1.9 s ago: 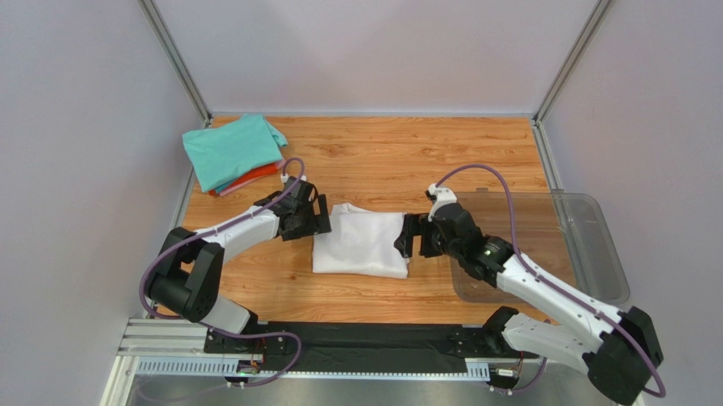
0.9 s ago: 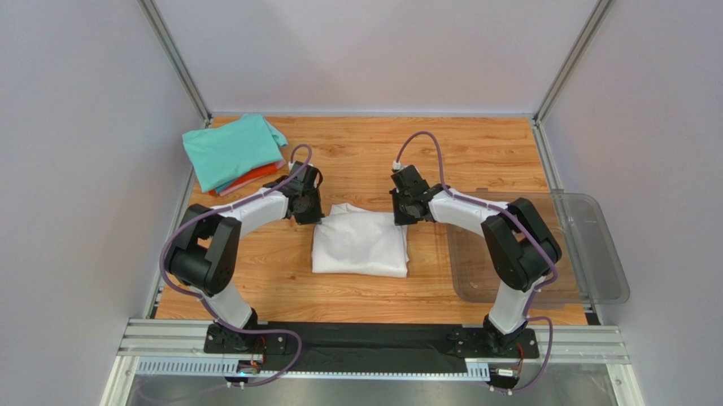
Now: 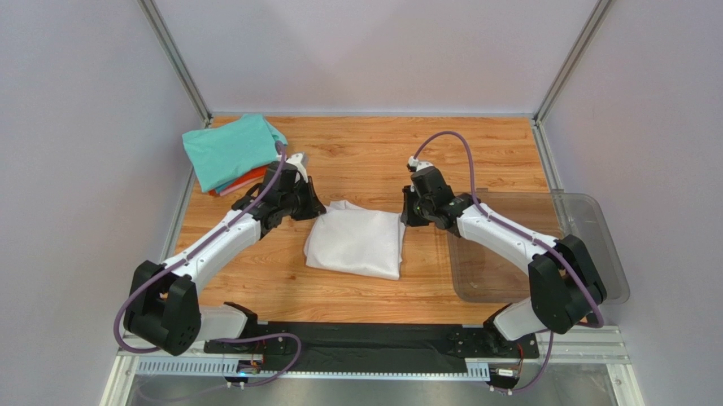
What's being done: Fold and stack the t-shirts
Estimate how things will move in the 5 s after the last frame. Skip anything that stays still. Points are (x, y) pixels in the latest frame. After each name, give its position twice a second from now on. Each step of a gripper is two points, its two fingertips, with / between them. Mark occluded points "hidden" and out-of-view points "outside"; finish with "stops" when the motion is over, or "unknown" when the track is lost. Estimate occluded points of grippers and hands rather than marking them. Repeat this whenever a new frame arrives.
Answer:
folded white t-shirt: (355, 240) (355, 240) (355, 240) (356, 240) (362, 240) (366, 239) (366, 239) (366, 239) (366, 239) (371, 240) (366, 237)
robot's left gripper: (325, 210)/(325, 210) (325, 216)/(325, 216) (324, 216)/(324, 216) (322, 210)/(322, 210) (333, 202)/(333, 202) (324, 211)/(345, 209) (308, 203)/(336, 202) (311, 219)/(338, 217) (322, 224)/(345, 222) (340, 224)/(355, 225) (345, 223)/(345, 223)
robot's right gripper: (402, 218)/(404, 218) (390, 216)/(397, 215) (393, 217)/(396, 217) (396, 215)/(396, 215) (415, 221)/(415, 221) (411, 222)/(420, 223) (389, 198)/(421, 196) (417, 239)/(442, 240) (410, 247)/(432, 249) stops

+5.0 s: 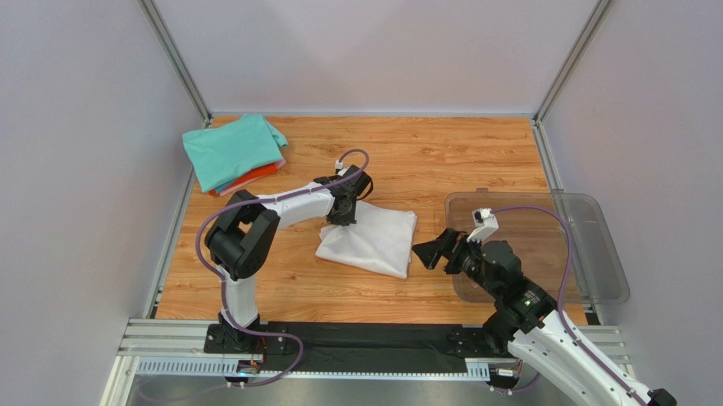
folded white t-shirt: (367, 238) (336, 220) (307, 180) (286, 150) (271, 129) (259, 124) (250, 137) (240, 142) stops
robot's left gripper: (342, 223)/(342, 223) (314, 195)/(314, 195) (291, 158)/(291, 158) (276, 125)/(276, 125) (267, 99)/(267, 99) (248, 95)/(248, 95) (218, 122)/(218, 122) (204, 135)/(204, 135) (188, 147)/(215, 137) (231, 123)/(262, 107) (267, 233)/(297, 222)
robot's right gripper: (413, 247)/(437, 248) (420, 242)/(446, 243) (420, 240)/(448, 241) (418, 236)/(447, 238) (415, 233)/(444, 235) (412, 231)/(441, 233) (408, 229)/(437, 231) (407, 230)/(435, 232) (405, 230)/(434, 232) (407, 233)/(435, 235) (408, 239)/(435, 242)

